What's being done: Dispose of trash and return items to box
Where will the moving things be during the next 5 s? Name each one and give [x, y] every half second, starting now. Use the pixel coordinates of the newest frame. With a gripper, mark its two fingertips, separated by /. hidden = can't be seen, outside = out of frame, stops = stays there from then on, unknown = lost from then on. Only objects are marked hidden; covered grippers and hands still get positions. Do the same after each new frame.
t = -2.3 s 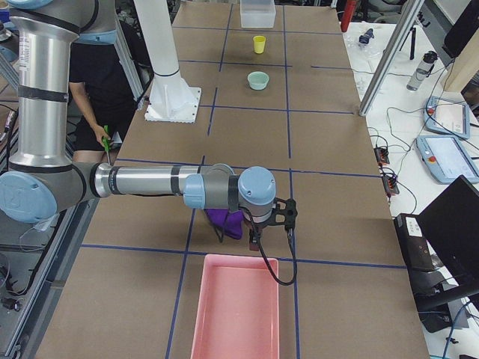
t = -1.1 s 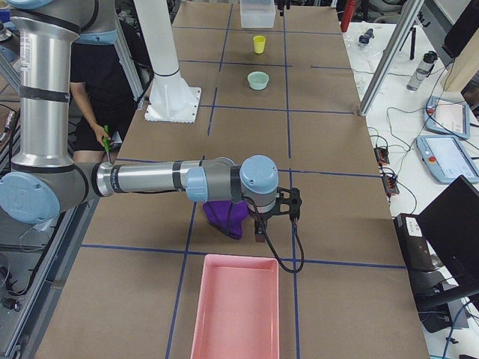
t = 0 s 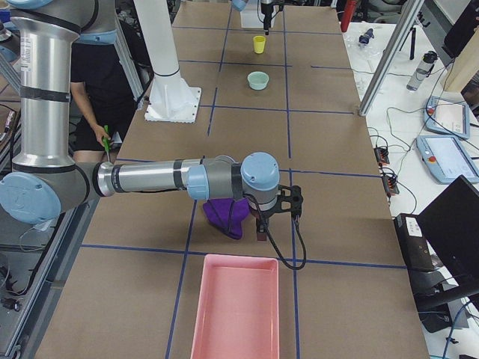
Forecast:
yellow cup: [259, 44] [259, 44] [259, 44] [259, 43] [260, 37] [268, 16] hidden hidden hidden hidden hidden
left gripper: [261, 241]/[261, 236] [261, 241]/[261, 236] [261, 241]/[261, 236] [262, 240]/[262, 235] [265, 235]/[265, 231] [266, 230]/[266, 226] [260, 220]/[260, 216] [253, 209]/[253, 205] [248, 206]/[249, 202] [245, 210]/[246, 205] [242, 213]/[243, 208]
right gripper: [266, 35]/[266, 33] [263, 37]/[263, 35] [261, 39]/[261, 36] [259, 39]/[259, 36] [260, 32]/[260, 30] [269, 12]/[269, 9] outside outside outside outside outside

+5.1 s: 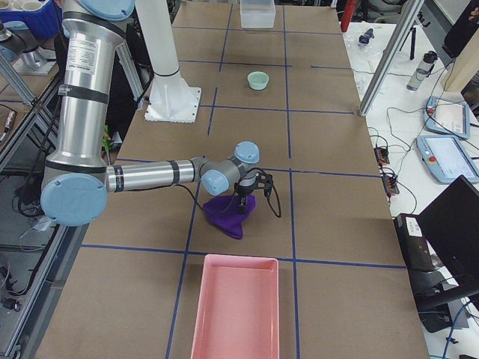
yellow cup: hidden hidden hidden hidden hidden hidden hidden hidden [260, 5] [259, 12] [258, 15]
purple cloth: [229, 215] [229, 215] [229, 215] [229, 215] [229, 215] [230, 215] [237, 211] [244, 203] [252, 195] [247, 206] [241, 223]
left gripper: [241, 214]/[242, 209] [244, 202]/[246, 198] [244, 201]/[246, 197] [244, 203]/[245, 197] [244, 208]/[245, 202] [245, 208]/[246, 205] [247, 201]/[248, 198] [248, 195]/[249, 192] [248, 189]/[251, 186] [240, 200]/[243, 197] [230, 216]/[233, 213]

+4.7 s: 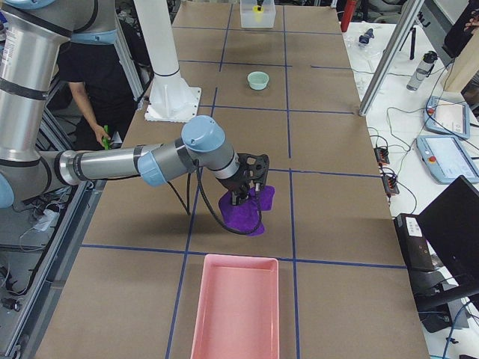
purple cloth: [245, 210] [237, 232] [230, 253] [230, 272] [233, 306] [235, 330] stops
left gripper: [237, 204]/[239, 201] [226, 224]/[229, 221] [216, 244]/[219, 241] [218, 265]/[221, 262] [225, 301]/[227, 297] [232, 319]/[234, 315] [240, 299]/[241, 294] [247, 280]/[248, 274] [252, 263]/[252, 257] [257, 245]/[257, 241] [257, 243]/[257, 239]
right gripper: [259, 10]/[259, 8] [260, 8]/[260, 6] [261, 6]/[261, 4] outside outside outside outside [260, 63]/[260, 59] [258, 70]/[258, 66] [256, 77]/[256, 73] [255, 77]/[255, 73]

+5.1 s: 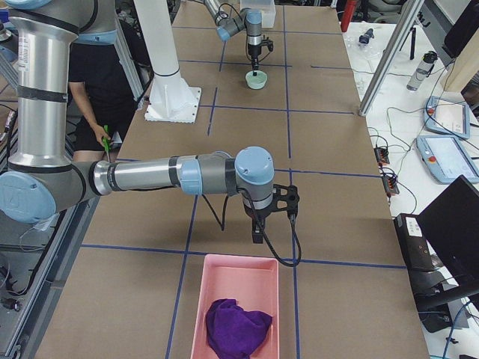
mint green bowl: [257, 79] [265, 57] [274, 35] [272, 23] [268, 13] [264, 3] [261, 0] [258, 3] [256, 11] stops
left gripper: [257, 243]/[257, 239] [260, 247]/[260, 243] [262, 251]/[262, 247] [266, 248]/[266, 243] [271, 242]/[271, 237] [276, 236]/[276, 232] [277, 235]/[277, 230] stops
right gripper: [254, 76]/[254, 73] [264, 54]/[264, 52] [273, 32]/[273, 30] outside outside outside outside outside outside outside outside

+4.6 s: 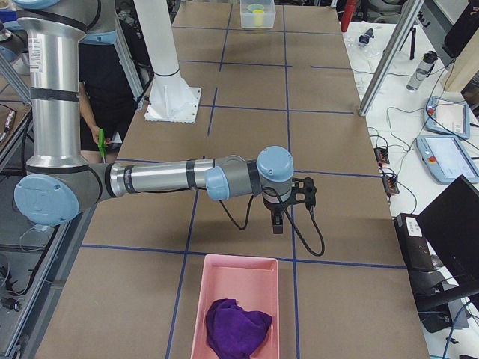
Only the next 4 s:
left gripper: [278, 234]/[278, 230] [279, 233]/[279, 228] [279, 233]/[279, 228] [279, 233]/[279, 228] [277, 234]/[277, 230] [272, 242]/[272, 237] [266, 251]/[266, 247] stops

